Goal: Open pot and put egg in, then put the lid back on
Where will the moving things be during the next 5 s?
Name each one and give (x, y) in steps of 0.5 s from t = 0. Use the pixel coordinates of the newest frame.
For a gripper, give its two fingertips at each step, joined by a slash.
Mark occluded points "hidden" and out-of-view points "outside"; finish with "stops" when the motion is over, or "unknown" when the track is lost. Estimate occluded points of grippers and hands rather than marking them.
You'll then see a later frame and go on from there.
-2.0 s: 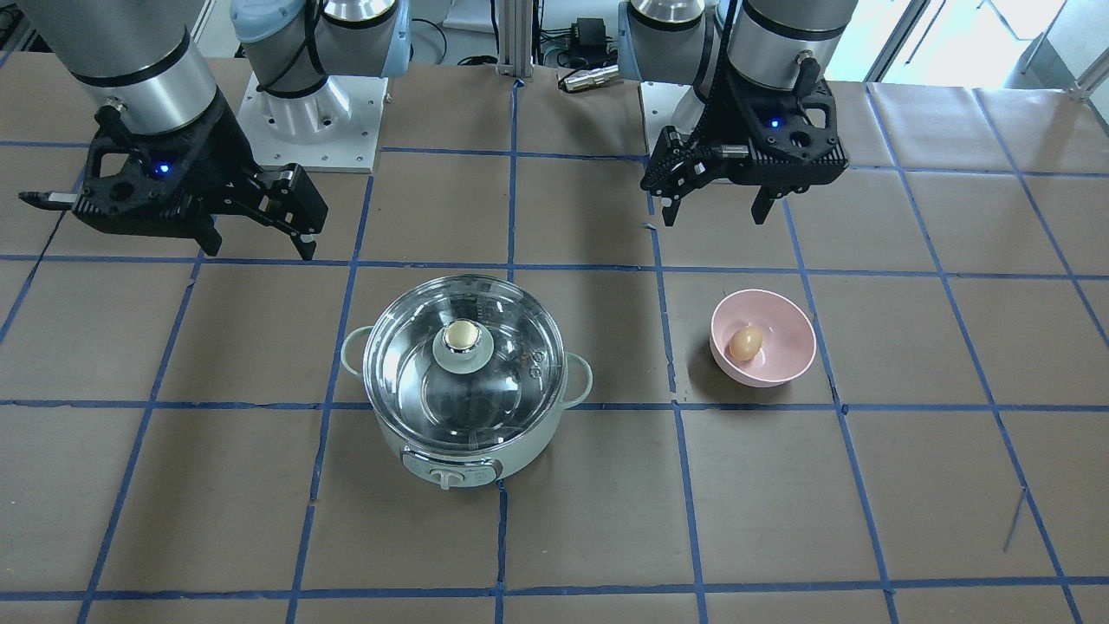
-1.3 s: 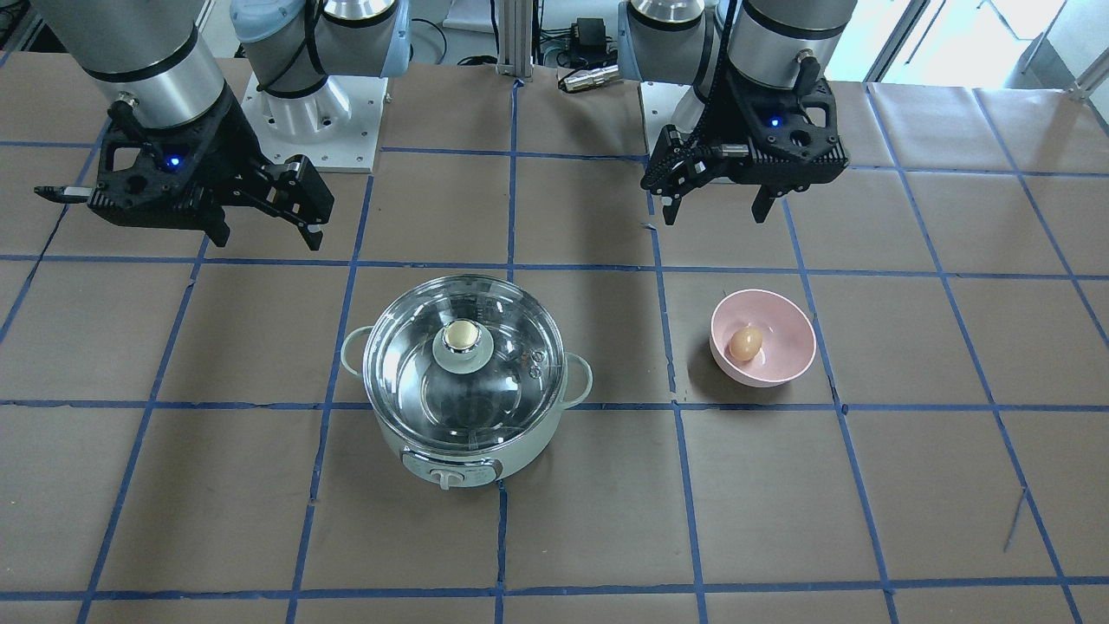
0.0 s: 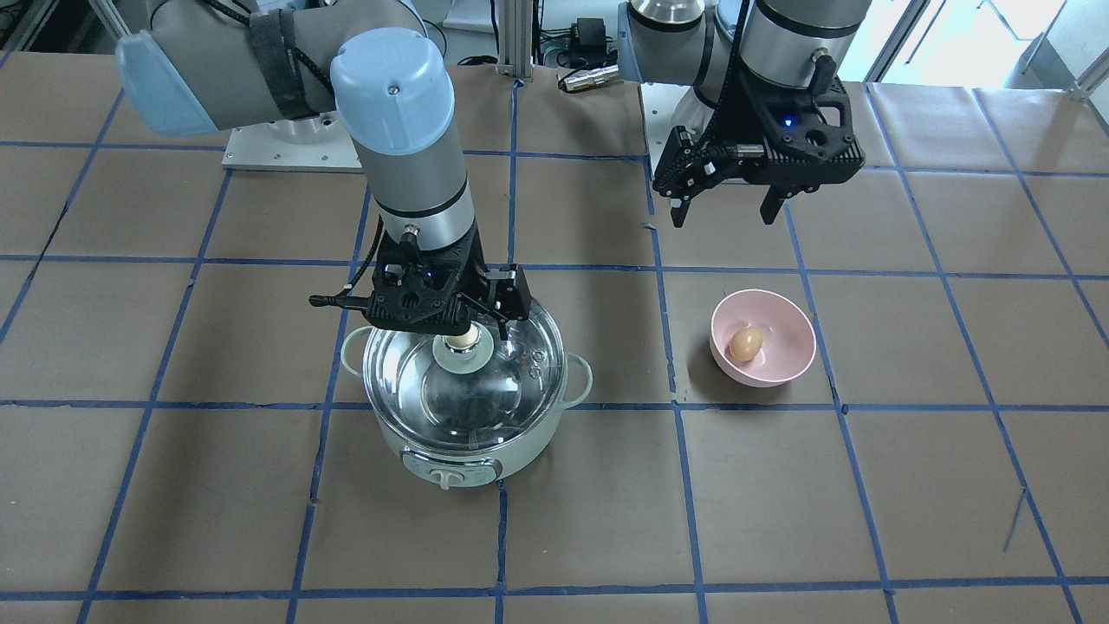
glass pot lid: (464, 359) (464, 359) (464, 359) (440, 357) (405, 354) (356, 344) (287, 326) (219, 308) stops
robot's left gripper: (759, 220)/(678, 223) (760, 222)/(680, 225) (763, 220)/(682, 224) (759, 220)/(679, 223) (758, 218)/(678, 221) (772, 234)/(696, 237) (806, 285)/(743, 289) (805, 317)/(746, 318) (795, 327)/(738, 328) (787, 332)/(732, 333) (785, 334)/(730, 334)
robot's right gripper: (500, 334)/(425, 327) (501, 340)/(427, 332) (498, 344)/(430, 336) (484, 347)/(444, 342) (459, 344)/(418, 337) (342, 314)/(296, 307) (249, 291)/(201, 286) (223, 283)/(175, 278) stops

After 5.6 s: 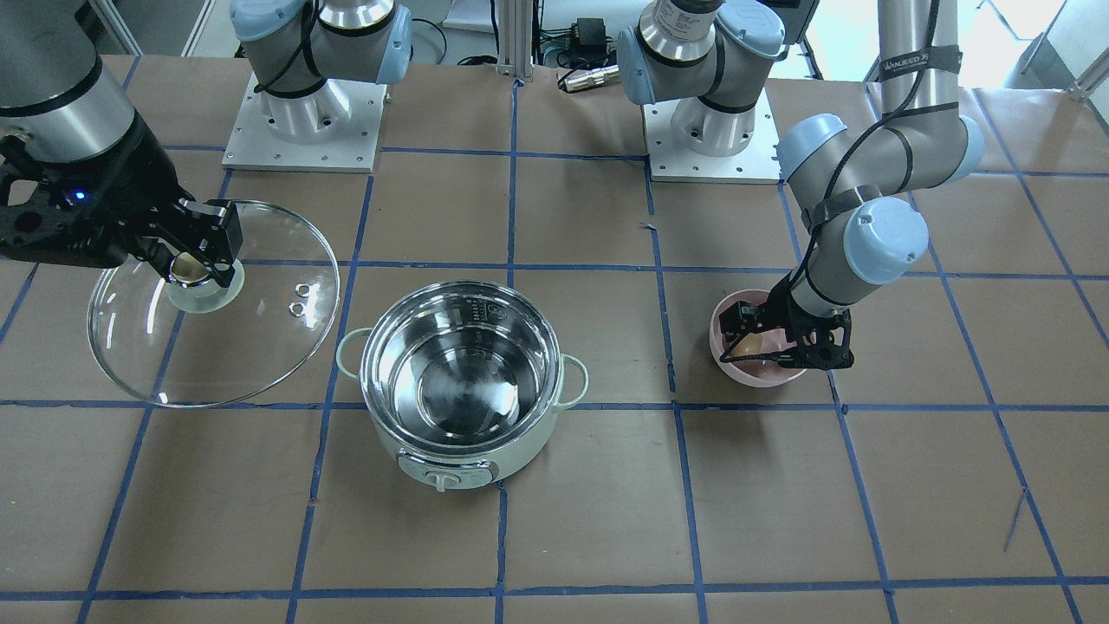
glass pot lid: (213, 303) (214, 303) (215, 303) (217, 302) (219, 299) (219, 298) (217, 297) (215, 296) (197, 292) (177, 288) (169, 285)
brown egg: (749, 345) (750, 346) (752, 346) (755, 348) (759, 351) (730, 357) (658, 369) (586, 381) (533, 392) (484, 403) (461, 404)
robot's left gripper: (784, 336)/(729, 336) (779, 337)/(727, 337) (764, 340)/(736, 339) (764, 340)/(737, 340) (767, 342)/(740, 342) (766, 342)/(735, 340) (721, 340)/(684, 339) (614, 371)/(573, 368) (508, 382)/(467, 375) (476, 381)/(441, 373) (483, 383)/(451, 375)
robot's right gripper: (228, 281)/(181, 276) (228, 281)/(181, 276) (229, 280)/(182, 276) (228, 279)/(181, 275) (232, 277)/(185, 272) (234, 274)/(188, 269) (236, 272)/(190, 267) (231, 272)/(184, 268) (191, 271)/(144, 266) (178, 267)/(131, 261) (178, 264)/(132, 258)

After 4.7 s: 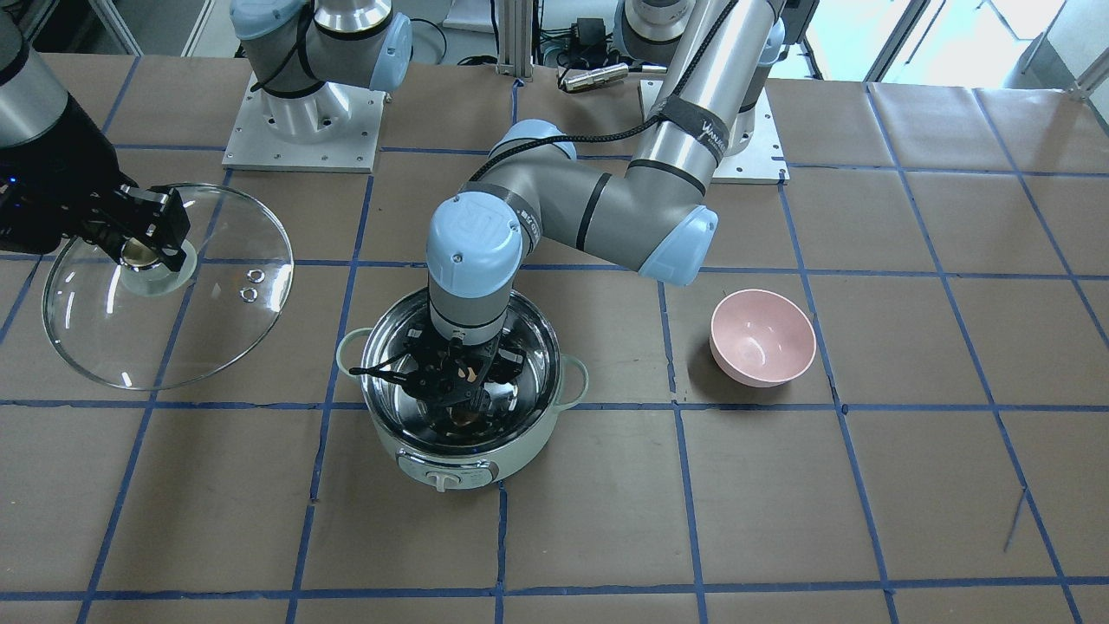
glass pot lid: (168, 286) (169, 285) (178, 283) (210, 285) (345, 314) (443, 347) (461, 353) stops
brown egg: (463, 407) (460, 401) (457, 393) (453, 385) (445, 383) (442, 377) (425, 364) (418, 362) stops
robot's left gripper: (480, 382)/(447, 374) (483, 382)/(451, 374) (533, 328)/(460, 313) (683, 252)/(601, 247) (751, 218)/(668, 217) (772, 212)/(687, 213) (779, 208)/(695, 210) stops
robot's right gripper: (178, 265)/(132, 259) (179, 263)/(133, 257) (183, 260)/(137, 255) (213, 257)/(168, 253) (353, 289)/(308, 285) (472, 325)/(430, 322) (481, 330)/(441, 327) (483, 334)/(443, 333) (485, 341)/(445, 341) stops

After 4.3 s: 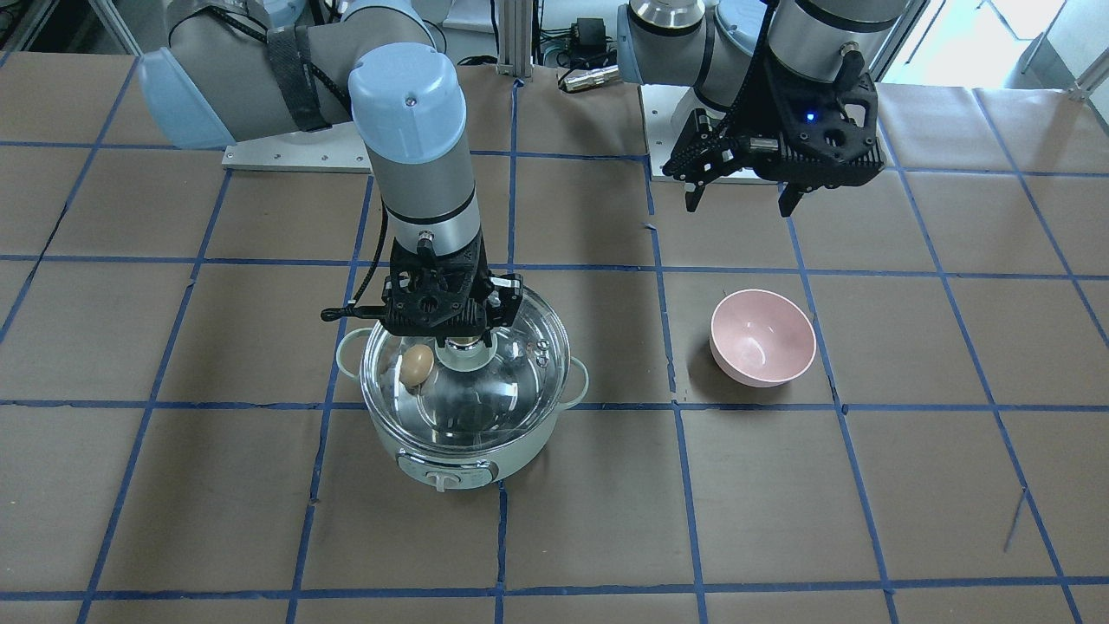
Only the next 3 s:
robot's right gripper: (485, 342)/(445, 341) (485, 342)/(444, 342) (482, 344)/(441, 344) (480, 344)/(440, 345) (483, 344)/(435, 345) (483, 346)/(414, 346) (352, 340)/(267, 335)

